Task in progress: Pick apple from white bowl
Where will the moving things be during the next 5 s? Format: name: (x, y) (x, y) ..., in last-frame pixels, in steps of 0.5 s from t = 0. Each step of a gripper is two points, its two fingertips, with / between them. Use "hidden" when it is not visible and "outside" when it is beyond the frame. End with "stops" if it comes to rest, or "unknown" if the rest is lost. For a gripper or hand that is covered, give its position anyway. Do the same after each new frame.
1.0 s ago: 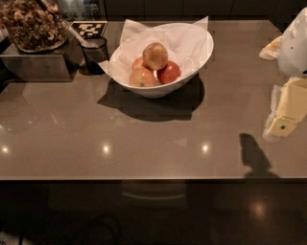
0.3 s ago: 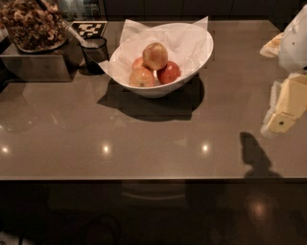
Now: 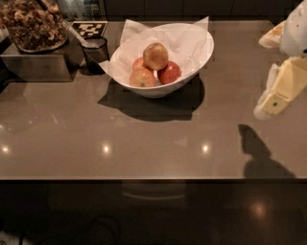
robot gripper: (259, 115)/(261, 42) (244, 78)/(251, 12) (239, 70)/(249, 4) (223, 64)/(234, 3) (199, 54)/(210, 0) (190, 52)/(201, 0) (182, 49)/(193, 0) (173, 45)/(183, 0) (164, 42)/(172, 0) (157, 48)/(165, 4) (149, 56)/(156, 18)

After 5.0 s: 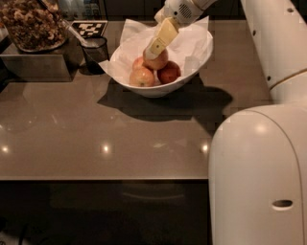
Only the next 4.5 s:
red-yellow apple: (155, 56) (155, 56) (155, 56) (155, 56) (155, 56) (155, 56) (156, 56) (157, 53) (162, 47) (164, 37)
robot gripper: (149, 56)/(156, 18) (152, 62)/(160, 27) (155, 67)/(163, 34) (153, 68)/(161, 36) (152, 68)/(160, 37) (151, 69)/(159, 39) (148, 68)/(156, 43) (149, 65)/(157, 42) (155, 58)/(163, 35) (157, 50)/(164, 26)

